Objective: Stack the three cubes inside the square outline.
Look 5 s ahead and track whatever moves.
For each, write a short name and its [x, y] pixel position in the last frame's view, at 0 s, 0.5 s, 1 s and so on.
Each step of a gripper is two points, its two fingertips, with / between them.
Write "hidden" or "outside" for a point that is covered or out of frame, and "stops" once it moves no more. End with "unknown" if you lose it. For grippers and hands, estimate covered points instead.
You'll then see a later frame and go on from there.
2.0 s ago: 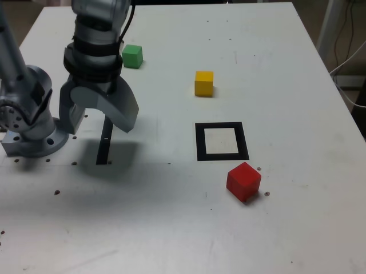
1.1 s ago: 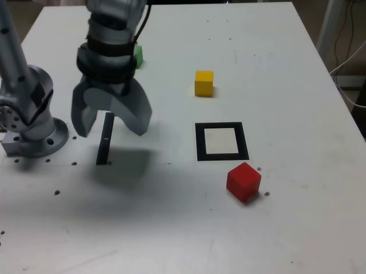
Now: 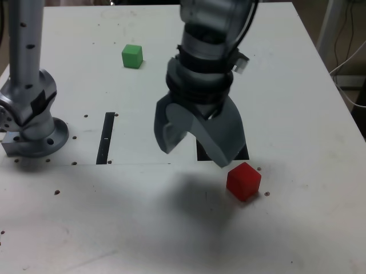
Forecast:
red cube: [244, 182] [244, 182] [244, 182] [247, 183] [247, 183] [238, 170] [218, 136] [218, 126] [218, 127] [221, 131] [221, 132]
gripper: [225, 177]/[176, 146] [247, 194]/[201, 156] [266, 213]/[224, 174] [249, 200]/[231, 184] [249, 198]/[235, 186] [246, 192]/[231, 181] [221, 144]/[204, 138] [226, 134]/[210, 131] [225, 139]/[209, 137] [256, 145]/[208, 138] [254, 140]/[205, 134]

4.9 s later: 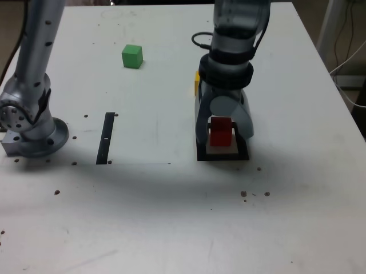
yellow cube: [204, 83] [204, 83] [204, 83] [204, 83] [204, 83] [204, 83] [204, 83] [205, 82] [206, 79] [211, 88] [217, 104]
gripper: [254, 142]/[205, 136] [226, 105]/[178, 99] [215, 85]/[169, 79] [216, 76]/[170, 71] [224, 83]/[182, 76] [224, 96]/[189, 89] [204, 94]/[192, 91] [205, 94]/[194, 91] [207, 89]/[194, 86] [222, 99]/[208, 97] [221, 115]/[207, 112]

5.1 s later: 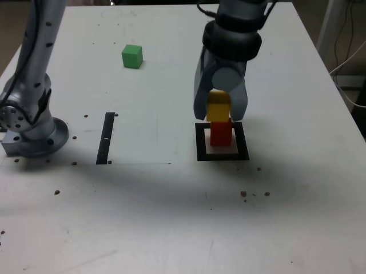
yellow cube: [218, 106] [222, 114] stops
green cube: [132, 56] [132, 56] [132, 56] [132, 56] [132, 56] [132, 56] [132, 56] [132, 56] [135, 57] [139, 57] [143, 58]
gripper: [222, 117]/[207, 115] [255, 129]/[208, 119] [251, 126]/[201, 115] [206, 89]/[159, 81] [176, 74]/[131, 63] [159, 64]/[117, 51] [153, 61]/[114, 47] [153, 67]/[117, 55] [145, 65]/[124, 60] [141, 65]/[128, 62] [147, 68]/[136, 65]

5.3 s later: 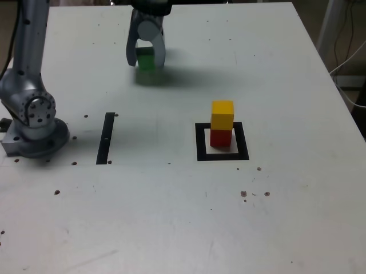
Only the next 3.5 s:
green cube: [146, 58] [167, 58] [190, 62] [211, 76] [218, 88] [222, 98] stops
gripper: [151, 67]/[139, 65] [174, 65]/[160, 62] [199, 74]/[184, 70] [219, 87]/[203, 83] [224, 105]/[208, 100] [255, 117]/[203, 99] [254, 105]/[201, 90] [209, 75]/[154, 65]

